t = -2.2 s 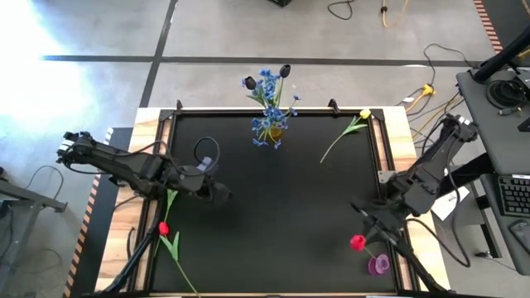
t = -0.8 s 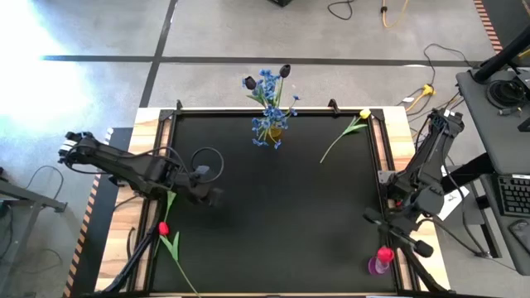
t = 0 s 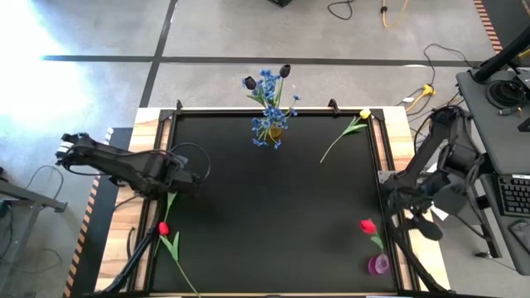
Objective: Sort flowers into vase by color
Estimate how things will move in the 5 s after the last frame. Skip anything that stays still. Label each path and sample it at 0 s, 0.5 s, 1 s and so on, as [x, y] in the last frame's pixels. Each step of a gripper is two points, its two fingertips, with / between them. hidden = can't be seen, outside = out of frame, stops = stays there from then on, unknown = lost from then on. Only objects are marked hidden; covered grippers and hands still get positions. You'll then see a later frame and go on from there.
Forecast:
red tulip: [375, 238] [375, 236] [375, 234] [377, 231] [392, 228] [405, 229] stops
yellow tulip: [167, 207] [167, 207] [167, 207] [166, 205] [189, 185] [249, 165] [311, 179] [335, 192] [340, 199] [350, 211] [381, 246]
left gripper: [197, 182]/[181, 192] [192, 184]/[174, 188] [187, 185]/[168, 185] [177, 185]/[168, 184] [196, 169]/[193, 168] [252, 154]/[250, 158] [308, 170]/[307, 174] [335, 186]/[335, 191] [331, 188]/[331, 195] [315, 194]/[314, 204] [279, 232]/[271, 240]
right gripper: [383, 214]/[402, 229] [378, 204]/[389, 220] [373, 194]/[375, 211] [371, 193]/[372, 210] [370, 188]/[372, 205] [367, 181]/[369, 198] [357, 179]/[358, 199] [339, 183]/[339, 202] [338, 192]/[338, 203] [349, 208]/[350, 212] [383, 242]/[386, 246]

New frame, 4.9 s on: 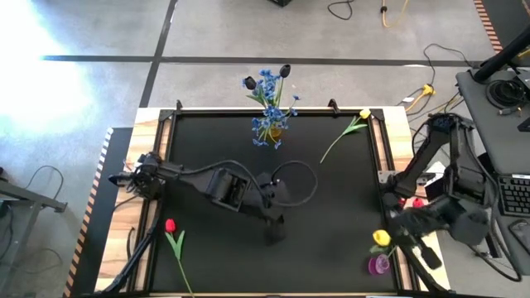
yellow tulip: [380, 245] [387, 252] [382, 258] [374, 280] [385, 286] stops
red tulip: [178, 253] [178, 253] [178, 253] [178, 253] [182, 251] [200, 240] [218, 229] [280, 201] [322, 211] [325, 204] [363, 217]
left gripper: [283, 225]/[277, 233] [260, 259]/[249, 265] [233, 276]/[219, 280] [194, 263]/[179, 270] [188, 247]/[175, 252] [203, 231]/[195, 236] [218, 216]/[215, 219] [280, 192]/[279, 195] [325, 204]/[324, 208] [324, 198]/[323, 203] [298, 196]/[290, 205]
right gripper: [382, 240]/[384, 244] [389, 248]/[392, 251] [387, 244]/[392, 251] [389, 222]/[400, 243] [384, 217]/[393, 239] [378, 207]/[386, 227] [373, 197]/[378, 216] [348, 199]/[347, 218] [325, 201]/[322, 217] [320, 201]/[320, 206] [362, 209]/[364, 213]

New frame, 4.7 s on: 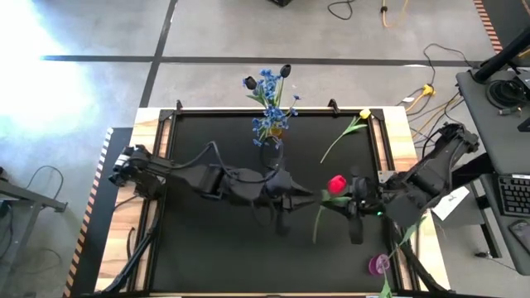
red tulip: [326, 204] [387, 226] [387, 231] [395, 239] [390, 243] [387, 233] [386, 224] [388, 220] stops
left gripper: [316, 193]/[316, 201] [286, 199]/[273, 207] [282, 195]/[272, 207] [278, 190]/[270, 204] [277, 190]/[268, 204] [258, 199]/[250, 209] [229, 193]/[223, 201] [233, 179]/[227, 190] [231, 166]/[231, 176] [215, 162]/[215, 172] [206, 161]/[206, 170]
right gripper: [321, 200]/[321, 204] [389, 215]/[392, 219] [388, 223]/[392, 226] [397, 232]/[401, 234] [391, 236]/[395, 238] [386, 218]/[400, 238] [389, 211]/[404, 232] [372, 182]/[375, 200] [318, 141]/[321, 153] [319, 138]/[323, 153] [336, 142]/[347, 158]

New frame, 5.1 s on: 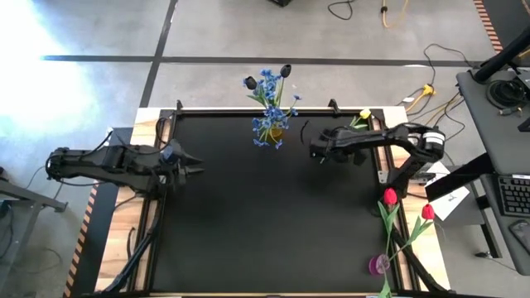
yellow tulip: [346, 133] [346, 133] [347, 136] [324, 148] [323, 203] [321, 202] [319, 198] [317, 188] [354, 216] [384, 241] [383, 249]
left gripper: [205, 161]/[205, 170] [202, 154]/[205, 161] [200, 149]/[203, 156] [210, 158]/[212, 166] [214, 164]/[215, 173] [223, 164]/[224, 174] [229, 164]/[229, 173] [232, 161]/[231, 172] [241, 158]/[240, 166] [248, 155]/[247, 160] [248, 155]/[247, 161]
right gripper: [340, 142]/[352, 159] [344, 133]/[354, 144] [348, 132]/[351, 137] [324, 140]/[325, 145] [313, 194]/[316, 197] [313, 194]/[315, 198] [312, 191]/[314, 194] [311, 182]/[312, 185] [350, 211]/[353, 213] [384, 237]/[388, 238] [383, 244]/[387, 246]

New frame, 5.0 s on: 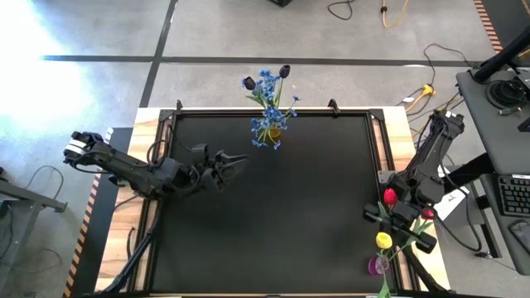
yellow tulip: [383, 249] [378, 257] [369, 257] [367, 265] [371, 278] [371, 284] stops
left gripper: [248, 155]/[247, 161] [248, 155]/[247, 162] [247, 159]/[247, 165] [238, 161]/[238, 165] [223, 161]/[222, 164] [216, 159]/[216, 162] [215, 161]/[214, 163] [217, 167]/[216, 169] [219, 173]/[219, 175] [217, 176]/[216, 177] [213, 177]/[212, 179]
right gripper: [383, 244]/[387, 246] [378, 252]/[383, 253] [376, 243]/[389, 253] [360, 217]/[372, 226] [337, 178]/[341, 182] [360, 148]/[361, 150] [374, 145]/[374, 148] [354, 158]/[354, 160] [338, 167]/[338, 170] [334, 170]/[334, 173] [334, 171]/[334, 173]

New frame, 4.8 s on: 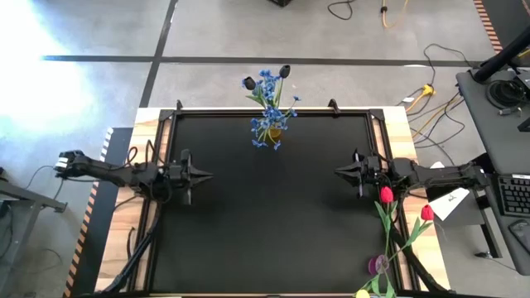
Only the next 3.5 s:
left gripper: [214, 175]/[213, 176] [212, 180]/[211, 182] [211, 185]/[210, 186] stops

